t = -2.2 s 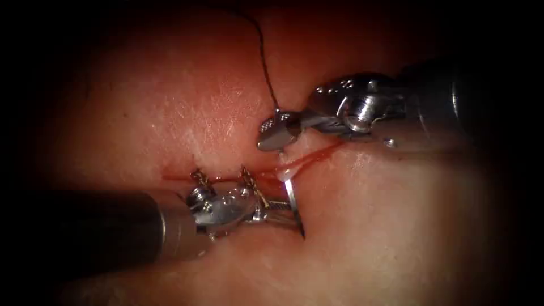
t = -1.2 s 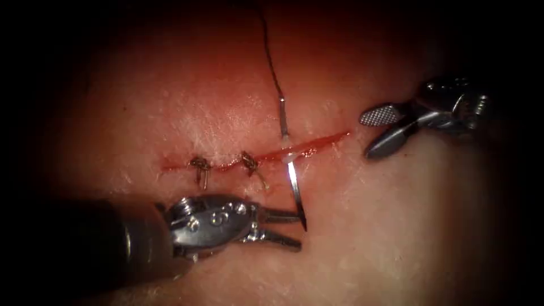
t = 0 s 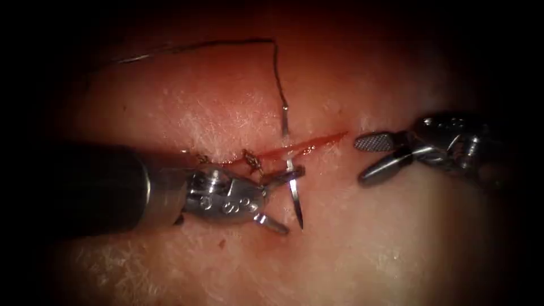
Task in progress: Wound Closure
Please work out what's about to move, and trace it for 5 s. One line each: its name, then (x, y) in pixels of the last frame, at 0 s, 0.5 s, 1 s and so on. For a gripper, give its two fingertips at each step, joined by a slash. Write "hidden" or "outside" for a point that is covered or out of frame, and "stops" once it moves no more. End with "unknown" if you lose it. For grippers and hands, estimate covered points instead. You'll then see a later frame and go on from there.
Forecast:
curved suture needle: (291, 167) (290, 166) (294, 160) (287, 152) (286, 154) (303, 194) (322, 218) (317, 114) (328, 163) (324, 171) (320, 179)
dark suture thread: (225, 42) (225, 43) (258, 34) (254, 38) (254, 46) (265, 69) (270, 94) (258, 80) (268, 90) (270, 93) (272, 97)
left gripper: (303, 171)/(287, 231) (300, 154)/(297, 204) (311, 158)/(307, 204) (313, 165)/(312, 192) (320, 181)/(320, 196) (343, 230)/(341, 247) (368, 256)/(366, 275) (364, 144)/(366, 172) (370, 211)/(367, 233) (361, 219)/(357, 239) (352, 226)/(347, 245)
right gripper: (354, 143)/(359, 180) (368, 130)/(371, 167) (360, 133)/(364, 169) (357, 132)/(360, 169) (356, 131)/(358, 167) (357, 127)/(359, 163) (361, 117)/(363, 155) (377, 106)/(384, 144) (382, 116)/(396, 144) (342, 132)/(352, 156) (302, 148)/(308, 168)

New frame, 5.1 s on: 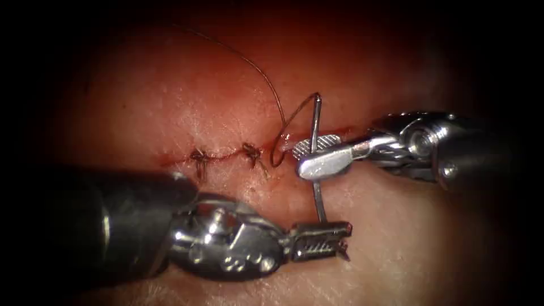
curved suture needle: (319, 180) (320, 171) (331, 143) (336, 149) (337, 154) (328, 166) (311, 177) (294, 191) (310, 175) (319, 156) (322, 159)
dark suture thread: (272, 98) (272, 95) (274, 90) (273, 91) (271, 89) (268, 90) (262, 88) (257, 88) (256, 84) stops
left gripper: (350, 228)/(345, 246) (346, 224)/(341, 245) (325, 213)/(320, 241) (316, 228)/(310, 250) (316, 205)/(319, 231) (316, 162)/(330, 228) (316, 169)/(325, 215) (312, 182)/(314, 200) (327, 169)/(331, 183) (335, 152)/(339, 164) (337, 155)/(342, 167)
right gripper: (294, 151)/(299, 170) (289, 148)/(293, 158) (311, 112)/(315, 125) (324, 105)/(327, 118) (324, 105)/(327, 120) (314, 111)/(320, 131) (301, 102)/(309, 138) (294, 86)/(305, 147) (334, 85)/(336, 146) (365, 87)/(353, 151) (339, 74)/(322, 138)

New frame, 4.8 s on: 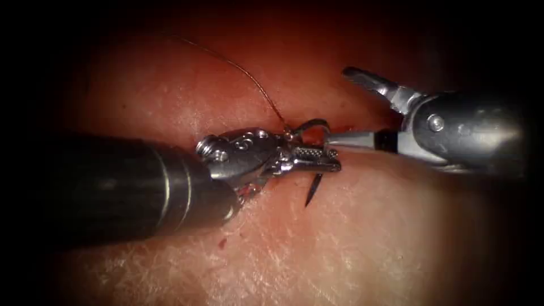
curved suture needle: (320, 159) (323, 159) (326, 160) (331, 157) (332, 139) (328, 118) (329, 118) (326, 115) (314, 110) (301, 107) (291, 111)
dark suture thread: (253, 82) (254, 82) (254, 82) (256, 83) (263, 87) (269, 92) (268, 93) (261, 89) (249, 81) (244, 81) (250, 89)
left gripper: (336, 155)/(341, 167) (338, 155)/(343, 168) (341, 156)/(345, 169) (339, 152)/(347, 172) (325, 165)/(334, 191) (302, 179)/(307, 197) (292, 150)/(296, 162) (294, 132)/(295, 138) (291, 125)/(291, 131) (285, 123)/(285, 129) (282, 124)/(282, 130)
right gripper: (343, 71)/(325, 139) (334, 78)/(319, 136) (324, 85)/(314, 134) (320, 92)/(312, 127) (323, 82)/(317, 104) (322, 64)/(318, 84) (317, 70)/(315, 92) (314, 67)/(312, 88) (300, 63)/(298, 83) (287, 62)/(286, 82) (277, 71)/(276, 90)

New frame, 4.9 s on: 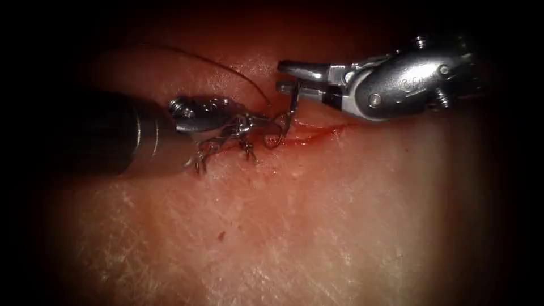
curved suture needle: (291, 109) (294, 122) (304, 122) (295, 114) (289, 115) (284, 122) (282, 127) (283, 132) (285, 133) (283, 129) (283, 129)
dark suture thread: (249, 88) (255, 95) (264, 100) (265, 99) (264, 96) (263, 97) (261, 99) (261, 100) (260, 99) (256, 97) (255, 96)
left gripper: (282, 123)/(282, 130) (280, 125)/(280, 130) (263, 110)/(263, 116) (260, 186)/(261, 195) (287, 204)/(287, 213) (294, 200)/(295, 208) (290, 199)/(291, 207) (282, 195)/(283, 202) (286, 199)/(286, 206) (298, 208)/(299, 217) (299, 209)/(300, 217)
right gripper: (278, 66)/(276, 86) (275, 90)/(273, 109) (280, 89)/(278, 110) (272, 86)/(274, 106) (267, 87)/(270, 106) (267, 81)/(270, 101) (265, 81)/(269, 100) (263, 90)/(267, 110) (264, 83)/(268, 101) (260, 80)/(265, 97) (259, 73)/(263, 90)

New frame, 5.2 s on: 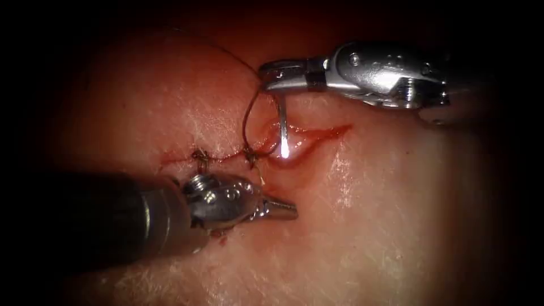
curved suture needle: (283, 129) (283, 134) (283, 139) (283, 143) (286, 156) (287, 173) (288, 170) (286, 163) (286, 165) (287, 175) (289, 206)
dark suture thread: (255, 95) (254, 97) (253, 98) (252, 100) (255, 103) (256, 106) (256, 103) (256, 99) (254, 102) stops
right gripper: (259, 69)/(263, 86) (259, 77)/(263, 94) (258, 88)/(261, 103) (258, 99)/(260, 113) (262, 114)/(264, 128) (264, 135)/(266, 147) (273, 132)/(275, 152) (276, 110)/(280, 145) (266, 93)/(269, 126) (265, 103)/(266, 115) (263, 139)/(264, 159)

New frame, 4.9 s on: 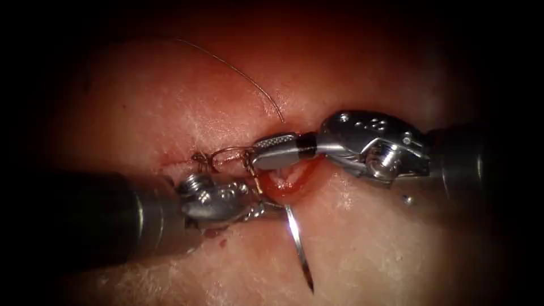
curved suture needle: (288, 214) (294, 174) (294, 176) (294, 176) (294, 202) (310, 260) (276, 181) (212, 54) (172, 59) (175, 62) (207, 91)
dark suture thread: (254, 107) (249, 99) (249, 100) (249, 100) (259, 91) (271, 102) (269, 103) (246, 85) (235, 81) (236, 88) (264, 116)
left gripper: (287, 207)/(287, 215) (292, 178)/(293, 208) (309, 202)/(306, 263) (326, 195)/(324, 251) (329, 219)/(329, 237) (359, 275)/(356, 286) (331, 201)/(332, 233) (253, 70)/(254, 98) (215, 81)/(217, 110) (221, 85)/(223, 114) (254, 115)/(258, 145)
right gripper: (252, 147)/(253, 162) (303, 109)/(307, 149) (359, 108)/(363, 144) (351, 117)/(355, 153) (351, 119)/(355, 156) (343, 123)/(347, 162) (329, 121)/(334, 166) (320, 156)/(324, 212) (284, 139)/(273, 195) (270, 161)/(268, 173) (309, 183)/(307, 195)

